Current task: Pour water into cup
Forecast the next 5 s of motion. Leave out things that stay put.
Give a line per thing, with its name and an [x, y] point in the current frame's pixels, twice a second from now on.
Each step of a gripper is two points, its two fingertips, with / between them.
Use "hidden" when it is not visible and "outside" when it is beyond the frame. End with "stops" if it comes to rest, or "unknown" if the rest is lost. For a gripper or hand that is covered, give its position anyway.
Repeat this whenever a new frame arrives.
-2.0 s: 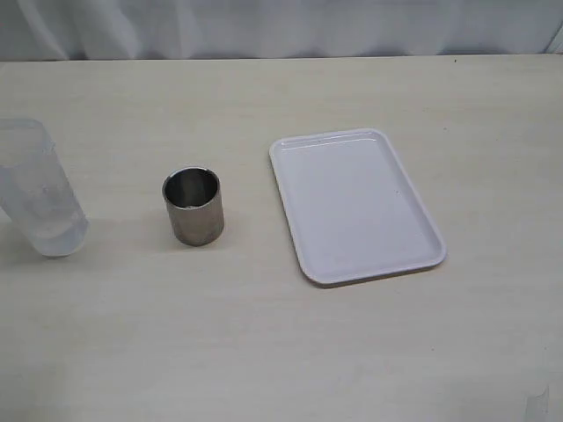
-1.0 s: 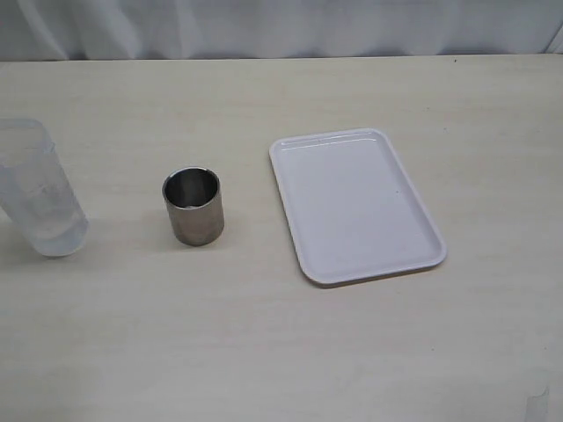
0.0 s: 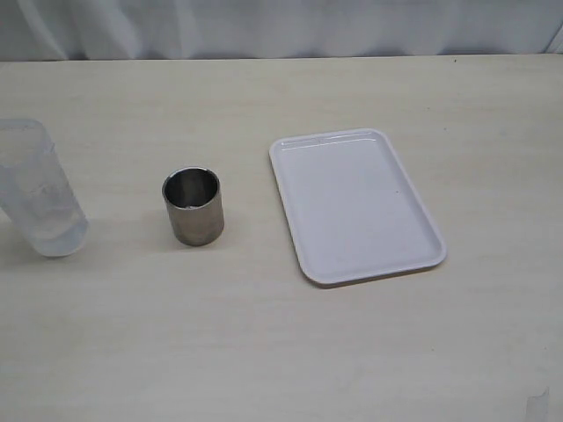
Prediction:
robot's left gripper: outside outside outside outside/[27, 150] outside/[45, 168] outside/[61, 189] outside/[66, 203] [1, 191]/[78, 198] [8, 200]/[83, 206] [2, 193]/[78, 196] [2, 182]/[78, 185]

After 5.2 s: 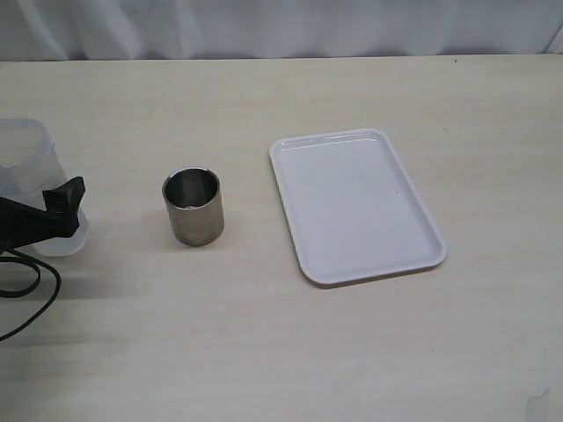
clear plastic container: [39, 187] [39, 187] [39, 187] [39, 185] [48, 183] [62, 179] [65, 178] [65, 174] [65, 170] [69, 155] [69, 155]
robot's left gripper: [7, 180]/[82, 184] [10, 180]/[84, 185] [11, 173]/[85, 178] [12, 173]/[83, 178] [33, 174]/[86, 180] [53, 163]/[104, 173] [53, 163]/[104, 174] [54, 159]/[105, 170] [54, 153]/[105, 164] [57, 137]/[108, 148] [57, 137]/[108, 148]
robot's right gripper: outside outside outside outside outside outside [444, 178]/[511, 131] [328, 180]/[364, 132] [233, 215]/[261, 159] [221, 213]/[247, 161] [222, 208]/[251, 160]

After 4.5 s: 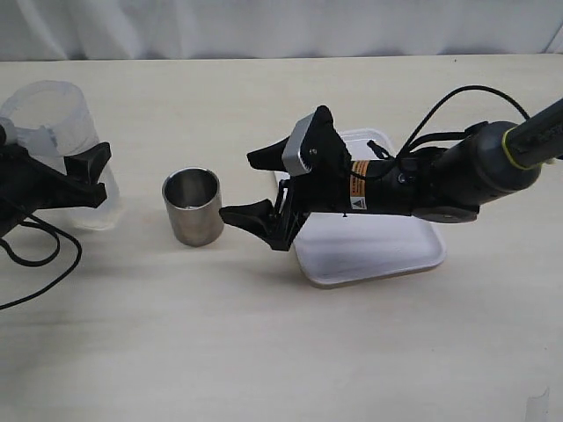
robot's right gripper: [221, 213]/[247, 161] [222, 208]/[251, 160] [222, 213]/[256, 159] [191, 233]/[222, 172] [167, 240]/[196, 178] [161, 239]/[190, 177] [160, 237]/[191, 177] [162, 228]/[197, 172] [154, 231]/[189, 176] [152, 223]/[190, 172] [148, 229]/[182, 176]

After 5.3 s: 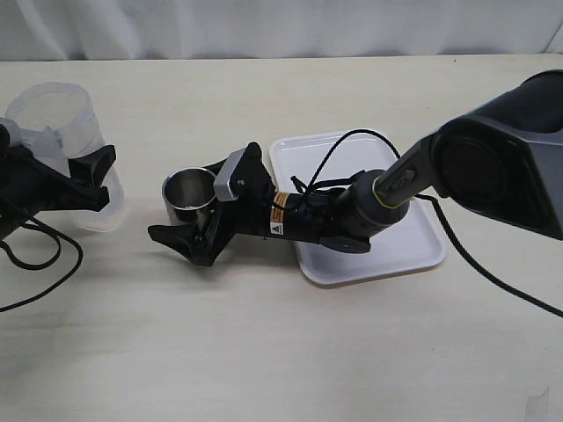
clear plastic container: [72, 156] [72, 156] [73, 156] [73, 156] [74, 157] [89, 139] [100, 124] [112, 109] [117, 107] [122, 108] [126, 103]
robot's left gripper: [63, 137]/[113, 151] [63, 137]/[113, 151] [64, 138]/[114, 151] [64, 138]/[114, 151] [64, 138]/[114, 151] [84, 121]/[131, 140] [95, 96]/[141, 119] [111, 91]/[153, 122] [114, 89]/[154, 128] [122, 87]/[157, 133] [122, 76]/[152, 125]
robot's right gripper: [148, 229]/[182, 176] [153, 220]/[177, 183] stops

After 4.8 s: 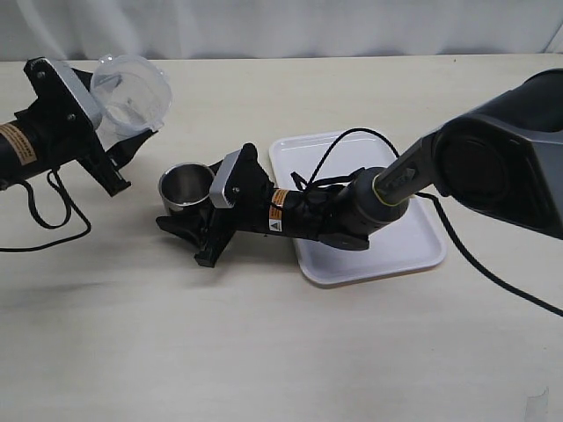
clear plastic container: [125, 103] [127, 102] [134, 110] [140, 118] [141, 125] [142, 128] [142, 129] [142, 129] [141, 124] [141, 119] [141, 113]
robot's left gripper: [122, 80]/[153, 129] [126, 78]/[153, 129] [138, 88]/[162, 140] [140, 93]/[161, 146] [142, 97]/[155, 151] [147, 94]/[153, 147] [148, 92]/[151, 145] [148, 92]/[150, 145] [145, 89]/[146, 141] [147, 83]/[147, 134] [148, 77]/[147, 128]

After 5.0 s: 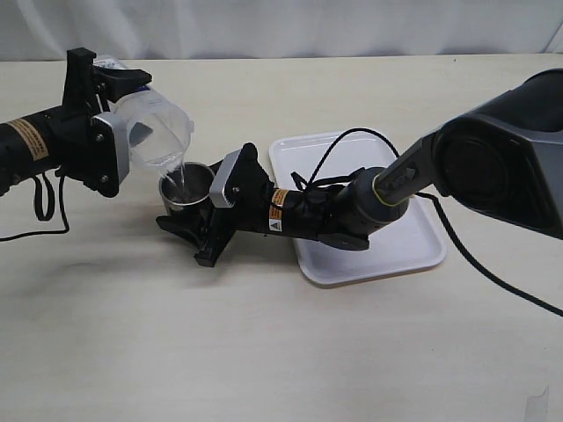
clear plastic container: [141, 113] [140, 105] [140, 97] [140, 91] [141, 89] [141, 88] [141, 88] [141, 86] stops
robot's left gripper: [148, 77]/[147, 128] [147, 70]/[147, 121] [147, 62]/[148, 113] [147, 54]/[147, 105] [147, 52]/[148, 102] [149, 52]/[148, 102] [151, 53]/[149, 102] stops

